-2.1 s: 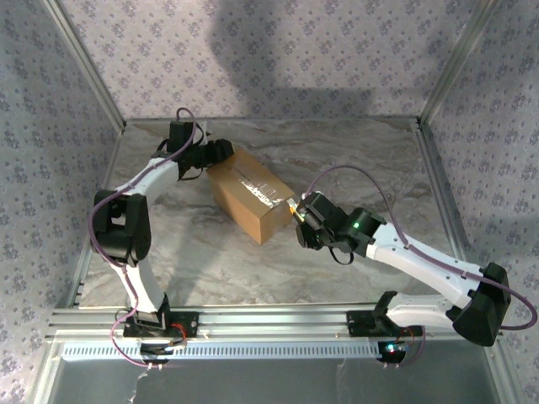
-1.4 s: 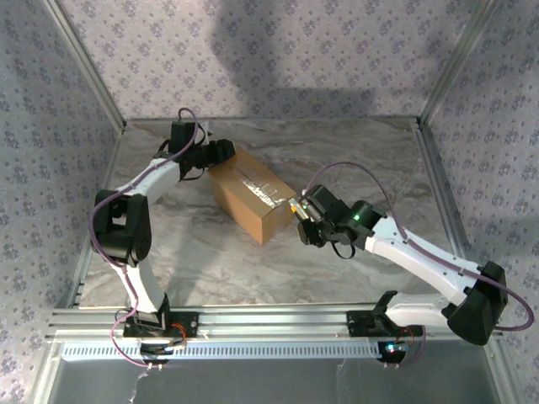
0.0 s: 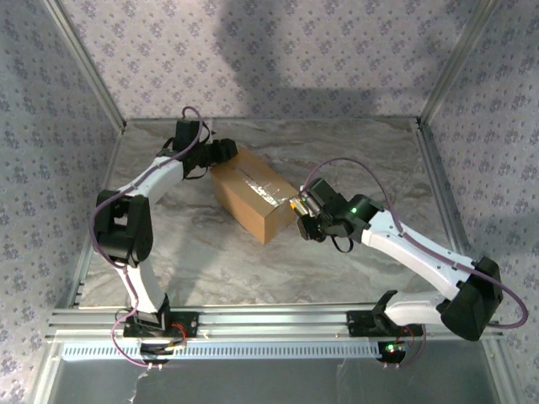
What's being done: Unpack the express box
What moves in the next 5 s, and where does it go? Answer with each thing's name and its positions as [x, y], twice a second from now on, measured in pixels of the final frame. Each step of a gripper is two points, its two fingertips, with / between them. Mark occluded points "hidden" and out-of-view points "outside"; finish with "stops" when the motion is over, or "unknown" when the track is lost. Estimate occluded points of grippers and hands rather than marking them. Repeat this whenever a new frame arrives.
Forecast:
yellow utility knife: [299, 209] [296, 209] [295, 211] [293, 213] [291, 213] [289, 212] [287, 211] [284, 214] [281, 215] stops
robot's left gripper: [227, 154]/[236, 150] [216, 155]/[227, 150] [197, 148]/[209, 141] [199, 203]/[211, 198] [223, 227]/[235, 221] [232, 227]/[244, 221] stops
robot's right gripper: [305, 228]/[316, 223] [302, 229]/[314, 224] [300, 231]/[312, 226] [299, 231]/[311, 227] [295, 232]/[307, 228] [294, 232]/[306, 228] [292, 233]/[304, 229] [289, 236]/[300, 232] stops

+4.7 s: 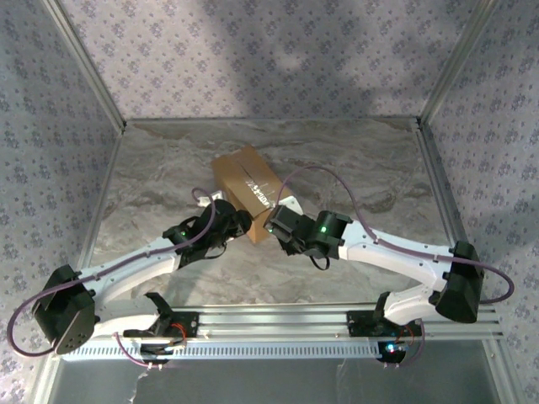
yellow utility knife: [279, 216] [280, 216] [279, 217] [276, 218] [275, 219] [275, 220] [272, 223] [272, 223] [274, 223] [274, 226] [272, 231]
robot's left gripper: [234, 224]/[247, 219] [236, 225]/[248, 220] [238, 227]/[251, 222] [237, 226]/[249, 221] [236, 226]/[249, 221] [236, 226]/[249, 221] [235, 227]/[248, 221] [230, 225]/[244, 219] [228, 199]/[243, 194] [239, 184]/[253, 179] [239, 182]/[253, 177]
robot's right gripper: [286, 238]/[297, 232] [286, 240]/[297, 234] [286, 240]/[298, 235] [284, 240]/[296, 235] [284, 240]/[295, 235] [283, 241]/[294, 235] [283, 242]/[295, 236] [281, 243]/[292, 237] [282, 244]/[293, 237] [282, 246]/[293, 239] [283, 252]/[293, 244]

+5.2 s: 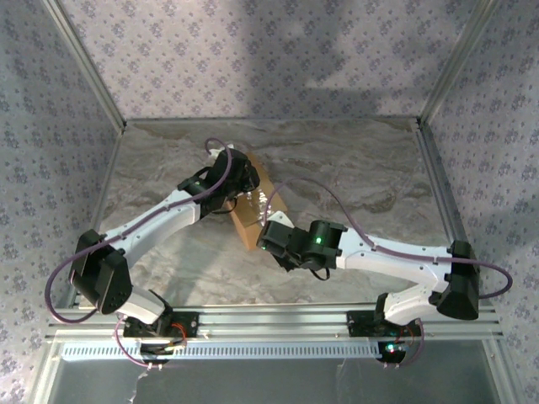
yellow utility knife: [271, 233] [286, 222] [301, 211] [306, 193] [304, 171] [290, 176] [280, 183] [276, 192] [268, 195] [272, 193] [304, 160]
robot's left gripper: [239, 180]/[252, 175] [239, 179]/[252, 174] [229, 169]/[244, 164] [204, 185]/[217, 178] [206, 192]/[219, 184] [215, 186]/[227, 179] [220, 183]/[232, 176] [222, 182]/[234, 175] [218, 181]/[231, 174] [208, 182]/[221, 175] [193, 206]/[206, 199]
robot's right gripper: [282, 253]/[293, 245] [286, 256]/[297, 248] [304, 249]/[315, 243] [319, 204]/[331, 204] [302, 189]/[313, 189] [283, 193]/[293, 193] [279, 207]/[290, 207] [272, 216]/[284, 217] [264, 219]/[276, 220] [264, 219]/[276, 220] [305, 182]/[316, 184]

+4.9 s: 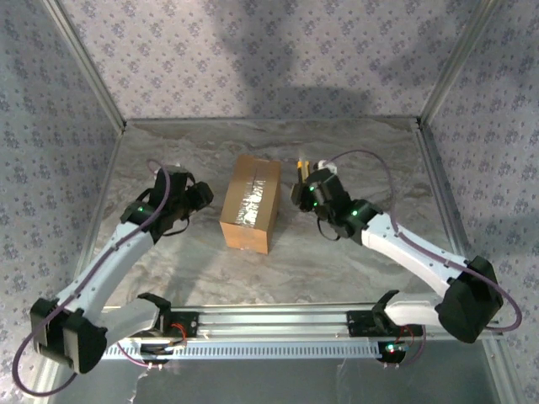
taped cardboard box: [251, 204] [251, 204] [252, 203] [253, 203] [261, 208] [266, 215] [266, 215] [261, 215] stops
yellow utility knife: [303, 168] [306, 129] [280, 122] [275, 133] [289, 141] [301, 153] [305, 162] [305, 167] [307, 172] [314, 175] [318, 173]
robot's left gripper: [194, 199]/[207, 192] [202, 233]/[215, 226] [211, 240]/[224, 233] [212, 239]/[224, 232] [208, 236]/[221, 229] [206, 231]/[220, 224] [202, 223]/[216, 217] [197, 217]/[210, 211] [195, 211]/[208, 204] [189, 227]/[203, 221] [211, 258]/[225, 254]
robot's right gripper: [297, 191]/[307, 193] [301, 148]/[311, 150] [279, 140]/[288, 140] [273, 151]/[282, 151] [286, 160]/[296, 159] [298, 173]/[308, 173] [301, 183]/[312, 183] [299, 190]/[310, 190] [302, 196]/[313, 197] [308, 196]/[320, 198] [312, 195]/[323, 197]

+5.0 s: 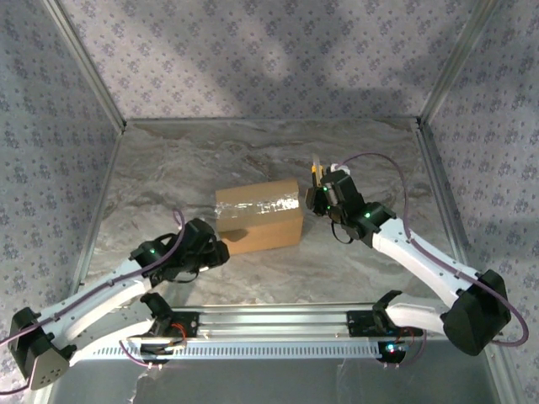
taped cardboard box: [259, 216] [258, 214] [255, 209] [255, 205] [254, 201] [249, 201] [247, 203] [247, 203] [243, 202] stops
yellow utility knife: [318, 173] [318, 176] [316, 178] [318, 167] [308, 154] [302, 157] [302, 164] [308, 160] [296, 162] [288, 173] [288, 188]
robot's left gripper: [211, 258]/[225, 254] [215, 243]/[228, 238] [201, 234]/[213, 227] [196, 224]/[208, 217] [195, 220]/[207, 213] [188, 217]/[200, 209] [184, 214]/[196, 206] stops
robot's right gripper: [312, 195]/[323, 197] [312, 197]/[323, 199] [311, 199]/[322, 199] [314, 186]/[326, 186] [306, 172]/[317, 172] [301, 176]/[312, 175] [303, 183]/[314, 182] [306, 178]/[317, 178] [294, 181]/[305, 180] [288, 192]/[299, 191] [294, 192]/[305, 191]

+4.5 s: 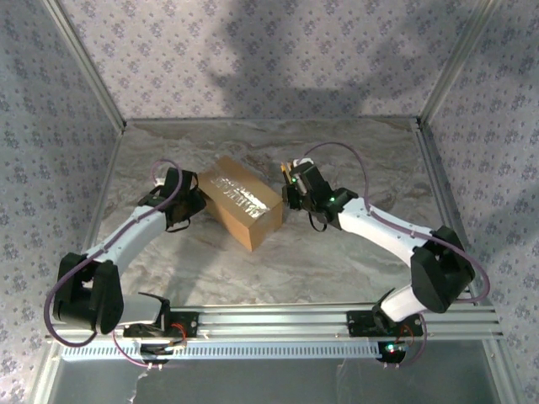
yellow utility knife: [288, 173] [288, 188] [287, 203] [287, 217] [290, 221] [293, 222] [294, 222] [292, 222] [290, 222] stops
robot's left gripper: [186, 209]/[198, 202] [184, 212]/[196, 204] [183, 217]/[196, 209] [190, 199]/[203, 192] [200, 184]/[214, 177] [203, 184]/[217, 178] stops
robot's right gripper: [288, 192]/[299, 191] [294, 193]/[305, 191] [291, 222]/[303, 219] [293, 241]/[305, 237] [295, 244]/[307, 241] [299, 246]/[311, 243] [299, 246]/[311, 242] [298, 246]/[310, 242] stops

